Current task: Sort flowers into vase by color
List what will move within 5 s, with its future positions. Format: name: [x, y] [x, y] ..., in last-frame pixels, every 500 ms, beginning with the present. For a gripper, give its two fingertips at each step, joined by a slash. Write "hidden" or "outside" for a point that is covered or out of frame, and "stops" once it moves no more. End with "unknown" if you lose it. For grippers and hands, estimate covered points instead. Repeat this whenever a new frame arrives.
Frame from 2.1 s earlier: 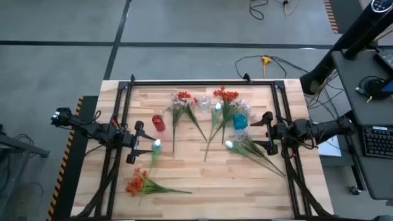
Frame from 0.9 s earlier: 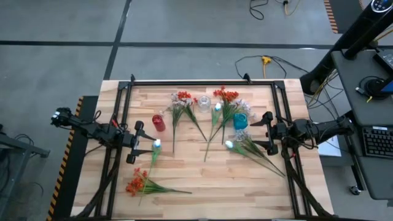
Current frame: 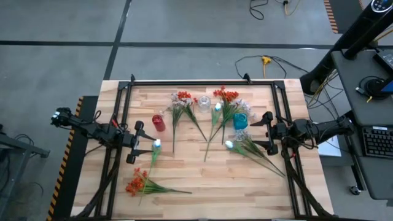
white tulip: [152, 165] [152, 165] [152, 165] [152, 165] [152, 165] [152, 165] [152, 165] [152, 165] [152, 165] [154, 165] [162, 157]
robot's left gripper: [156, 141]/[154, 151] [156, 141]/[154, 151] [149, 131]/[145, 140] [149, 131]/[145, 140] [154, 128]/[152, 133] [155, 140]/[157, 144] [147, 157]/[154, 160] [149, 162]/[157, 166] [152, 163]/[156, 165] [155, 167]/[155, 167] [168, 154]/[169, 154]
robot's right gripper: [250, 142]/[248, 127] [251, 142]/[249, 127] [254, 134]/[251, 121] [254, 134]/[252, 121] [253, 130]/[252, 117] [253, 130]/[252, 118] stops

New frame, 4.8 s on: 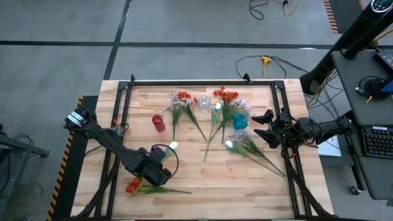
white tulip: [158, 163] [170, 143] [164, 105] [155, 99] [148, 94] [149, 96] [150, 97] [152, 99] [153, 100] [156, 103] [160, 107]
robot's left gripper: [161, 163]/[161, 164] [177, 137]/[177, 137] [168, 107]/[168, 108] [154, 97]/[154, 98] [153, 97]/[153, 97] [154, 99]/[154, 100] [155, 100]/[155, 101] [156, 103]/[156, 103] [156, 102]/[156, 103] [155, 102]/[159, 108] [147, 103]/[151, 110]
robot's right gripper: [251, 131]/[250, 120] [251, 131]/[250, 120] [252, 128]/[252, 116] [253, 123]/[253, 112] stops

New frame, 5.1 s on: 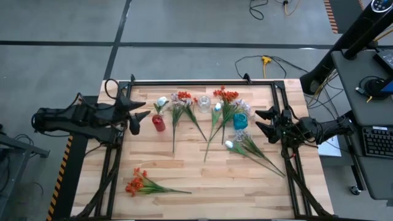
pale lavender flower bunch: [252, 147] [252, 147] [252, 147] [252, 147] [252, 147] [252, 147] [252, 147] [252, 147] [252, 147] [245, 139] [234, 124]
robot's left gripper: [147, 104]/[151, 112] [144, 110]/[148, 116] [146, 115]/[149, 121] [144, 121]/[147, 127] [140, 143]/[143, 150] [151, 156]/[154, 164] [161, 170]/[162, 179] [164, 171]/[166, 180] [166, 171]/[169, 180] [166, 168]/[168, 177] [167, 163]/[169, 172]
robot's right gripper: [253, 124]/[252, 114] [253, 131]/[250, 121] [245, 135]/[243, 124] [237, 143]/[238, 132] [242, 145]/[248, 135] [259, 151]/[265, 140] [257, 156]/[263, 146] [255, 156]/[261, 147] [257, 152]/[258, 151] [261, 150]/[261, 150] [247, 139]/[247, 139]

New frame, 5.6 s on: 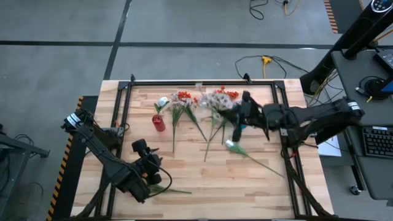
pale lavender flower bunch: [221, 107] [214, 86] [209, 75] [206, 77] [204, 79] [203, 76] stops
robot's left gripper: [158, 148]/[162, 156] [159, 139]/[163, 147] [160, 138]/[165, 145] [160, 139]/[165, 145] [159, 139]/[164, 146] [159, 139]/[164, 146] [160, 143]/[164, 150] [157, 165]/[160, 173] [148, 178]/[150, 186] [143, 184]/[145, 192] [141, 189]/[143, 197]
robot's right gripper: [217, 109]/[217, 108] [211, 85]/[211, 85] [207, 81]/[207, 81] [204, 83]/[204, 83] [204, 86]/[205, 84] [207, 90]/[212, 83] [214, 94]/[220, 85] [218, 107]/[222, 98] [217, 141]/[218, 128] [205, 167]/[205, 153] [184, 182]/[184, 167]

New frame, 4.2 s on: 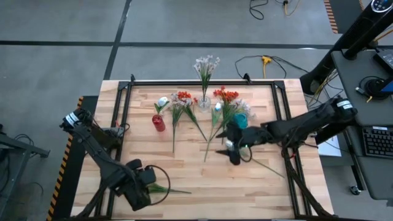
orange flower bunch: [149, 185] [149, 185] [149, 185] [149, 185] [149, 185] [152, 182] [158, 177] [164, 171] [174, 163] [184, 155] [193, 154]
robot's left gripper: [145, 181]/[147, 189] [142, 187]/[144, 195] [140, 191]/[142, 199] [133, 197]/[135, 205] [135, 196]/[137, 204] [139, 194]/[141, 202] [145, 191]/[147, 199] [146, 188]/[148, 197] [148, 188]/[149, 197] [161, 170]/[164, 179] [179, 192]/[178, 198]
robot's right gripper: [214, 152]/[214, 138] [196, 175]/[195, 160] [178, 186]/[178, 171] [165, 193]/[165, 179] [162, 196]/[161, 182] [165, 194]/[165, 183] [166, 188]/[166, 188] [181, 175]/[181, 174] [194, 158]/[194, 158] [197, 150]/[197, 150] [205, 159]/[205, 159]

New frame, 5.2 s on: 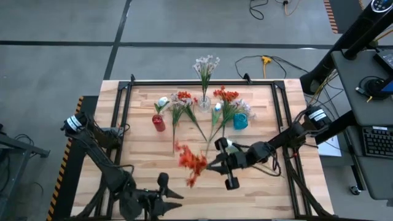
orange flower bunch: [195, 165] [179, 176] [170, 178] [169, 175] [167, 167] [167, 163] [170, 160] [174, 153] [188, 137] [215, 114] [242, 92]
robot's left gripper: [184, 200]/[183, 205] [187, 174]/[187, 182] [190, 167]/[190, 180] [191, 171]/[191, 171] [191, 169]/[191, 169] [184, 161]/[184, 162] [186, 159]/[186, 159] [187, 157]/[187, 157] [185, 153]/[187, 158] [183, 151]/[185, 161] [183, 151]/[185, 160]
robot's right gripper: [206, 168]/[206, 168] [192, 174]/[192, 174] [183, 174]/[183, 173] [182, 173]/[182, 172] [182, 170]/[182, 167] [181, 168]/[182, 156] [179, 164]/[180, 153] [178, 159]/[178, 156] [181, 155]/[181, 155] [198, 132]/[198, 132] [231, 103]/[231, 103]

